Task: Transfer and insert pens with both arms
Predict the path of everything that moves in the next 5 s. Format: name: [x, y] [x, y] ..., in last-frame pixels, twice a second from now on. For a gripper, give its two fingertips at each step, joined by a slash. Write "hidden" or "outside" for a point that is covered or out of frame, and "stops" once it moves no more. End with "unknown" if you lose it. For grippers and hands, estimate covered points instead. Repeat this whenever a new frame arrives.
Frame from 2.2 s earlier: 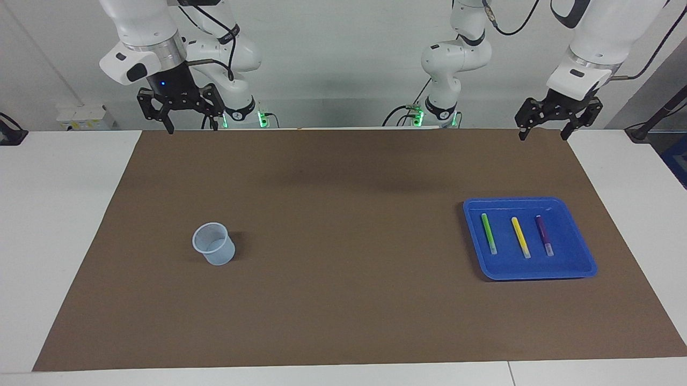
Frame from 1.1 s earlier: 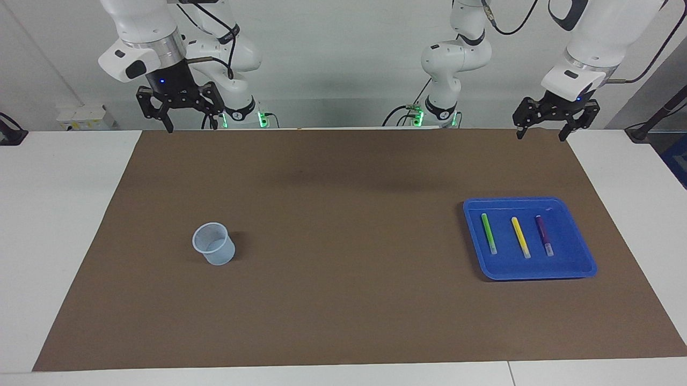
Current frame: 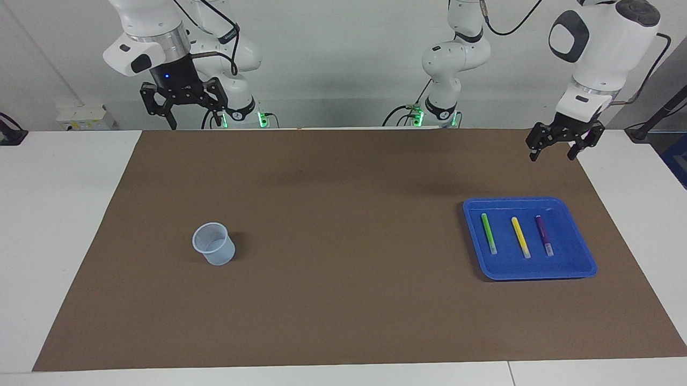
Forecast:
robot's left gripper: [535, 157]/[571, 155] [536, 181]/[571, 182] [530, 205]/[563, 207] [513, 229]/[542, 232] [499, 237]/[527, 239] [487, 237]/[514, 238] [484, 236]/[510, 237] [486, 238]/[510, 239] [486, 240]/[507, 241] [485, 241]/[504, 241] [488, 242]/[499, 242]
robot's right gripper: [176, 127]/[217, 124] [176, 127]/[218, 123] [177, 127]/[218, 123] [176, 127]/[217, 123] [176, 124]/[217, 121] [175, 123]/[217, 120] [173, 124]/[214, 120] [175, 124]/[217, 120] [190, 123]/[231, 116] [192, 115]/[232, 107] [224, 136]/[260, 126]

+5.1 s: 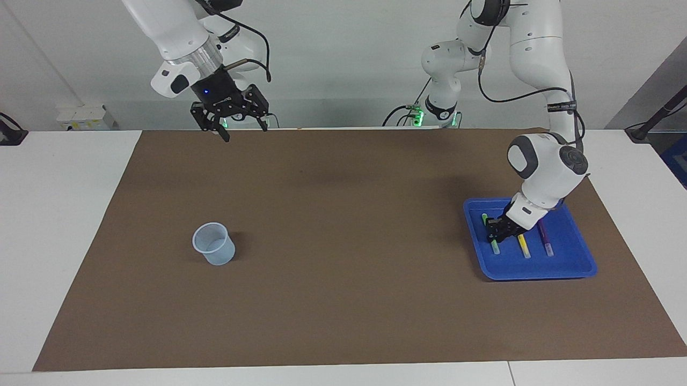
green pen: [491, 234] [491, 233] [496, 229] [499, 222] [477, 213] [439, 205] [399, 200] [368, 195] [359, 192] stops
robot's left gripper: [489, 242]/[499, 242] [490, 241]/[495, 241] [501, 236]/[506, 236] [499, 229]/[503, 228] [463, 218]/[466, 215] [431, 214]/[432, 210] [394, 210]/[394, 206] [371, 205]/[371, 201] [362, 201]/[362, 197] stops
robot's right gripper: [229, 139]/[264, 129] [238, 137]/[272, 129] [260, 133]/[291, 128] [293, 136]/[321, 133] [311, 139]/[339, 136] [317, 150]/[343, 149] [329, 157]/[355, 156] [333, 174]/[359, 173] [334, 175]/[358, 174] [336, 178]/[356, 177] [339, 180]/[352, 179]

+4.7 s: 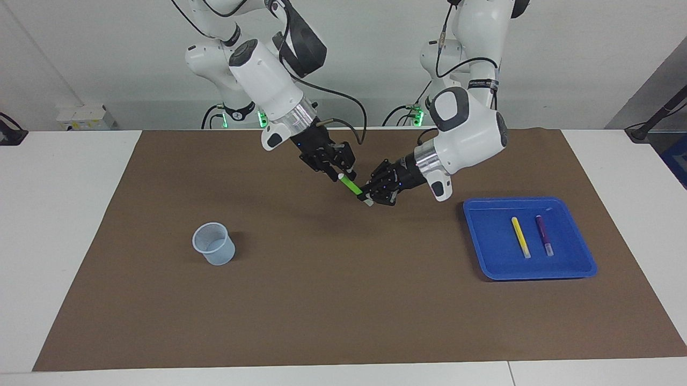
green pen: [355, 190] [355, 190] [355, 190] [355, 190] [324, 200] [297, 207] [245, 216] [210, 229] [206, 235] [204, 240] [208, 241]
robot's left gripper: [359, 199]/[359, 195] [359, 199]/[359, 195] [359, 199]/[359, 194] [362, 203]/[362, 193] [381, 213]/[384, 188] [412, 217]/[423, 197] [446, 220]/[463, 207] [482, 227]/[507, 223] [512, 245]/[539, 242] [518, 250]/[545, 248] [513, 248]/[539, 247]
robot's right gripper: [336, 179]/[353, 178] [341, 180]/[350, 179] [344, 179]/[349, 179] [343, 180]/[348, 180] [323, 189]/[328, 187] [277, 199]/[284, 197] [222, 204]/[229, 202] [200, 221]/[207, 218] [196, 224]/[202, 221] [195, 228]/[201, 226] [185, 231]/[213, 219]

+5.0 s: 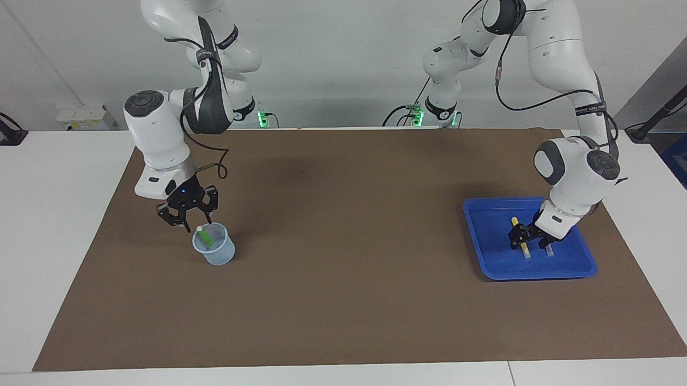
yellow pen: [521, 237] [521, 237] [521, 237] [521, 237] [521, 237] [519, 236] [517, 235] [520, 230] [505, 224] [483, 214] [466, 207]
robot's left gripper: [512, 248]/[538, 247] [508, 246]/[533, 245] [514, 244]/[537, 242] [514, 243]/[530, 243] [516, 243]/[527, 243] [517, 242]/[524, 242] [517, 239]/[522, 239] [520, 236]/[525, 236] [504, 230]/[508, 229] [482, 220]/[485, 218] [464, 213]/[466, 210]
robot's right gripper: [185, 231]/[213, 219] [193, 224]/[222, 212] [226, 216]/[259, 202] [260, 203]/[291, 193] [282, 193]/[310, 187] [294, 187]/[320, 184] [314, 181]/[337, 179] [333, 173]/[358, 169] [348, 168]/[374, 163] [347, 169]/[373, 164] [357, 171]/[383, 166]

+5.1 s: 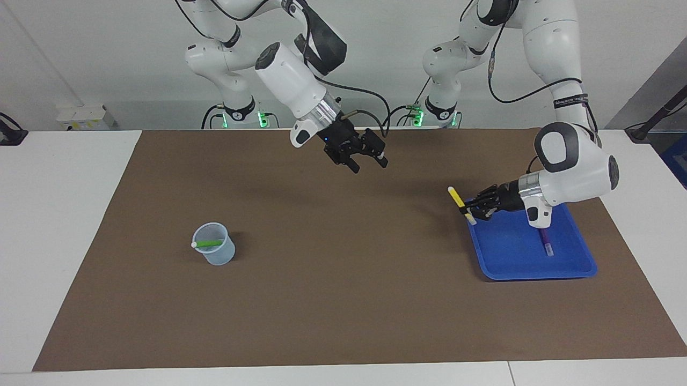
yellow pen: [463, 206] [433, 198] [409, 192] [396, 190] [389, 186] [389, 186] [389, 187] [390, 187] [391, 188] [391, 188] [348, 201]
robot's left gripper: [460, 212]/[461, 208] [430, 205]/[431, 201] [408, 199]/[409, 195] [390, 196]/[391, 191] [388, 194]/[389, 189] [388, 193]/[390, 188] [390, 194]/[391, 189] [390, 194]/[391, 189] [390, 194]/[391, 189] [394, 201]/[399, 181] [421, 205]/[430, 182]
robot's right gripper: [360, 170]/[386, 165] [372, 173]/[397, 167] [371, 173]/[397, 167] [372, 173]/[397, 167] [370, 175]/[395, 169] [375, 176]/[392, 173] [377, 178]/[386, 177] [378, 180]/[383, 179] [378, 180]/[382, 179] [376, 181]/[381, 180] [339, 193]/[344, 191]

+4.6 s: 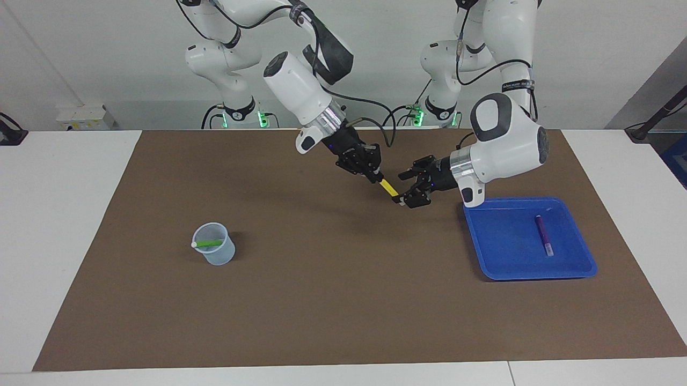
yellow pen: [389, 189] [333, 205] [278, 218] [233, 226] [207, 230] [201, 232] [205, 234] [219, 236] stops
robot's left gripper: [402, 202]/[409, 178] [427, 207]/[436, 183] [444, 213]/[461, 196] [460, 217]/[484, 209] [496, 227]/[526, 225] [521, 242]/[551, 240] [536, 250]/[566, 249] [544, 247]/[573, 247] [541, 244]/[570, 245] [537, 243]/[565, 244] [535, 241]/[562, 243]
robot's right gripper: [369, 184]/[374, 183] [325, 197]/[330, 195] [266, 211]/[273, 209] [211, 217]/[218, 214] [193, 221]/[200, 217] [193, 225]/[200, 222] [184, 229]/[208, 217] [180, 228]/[216, 212] [207, 220]/[244, 205] [242, 208]/[276, 196] [274, 194]/[305, 186]

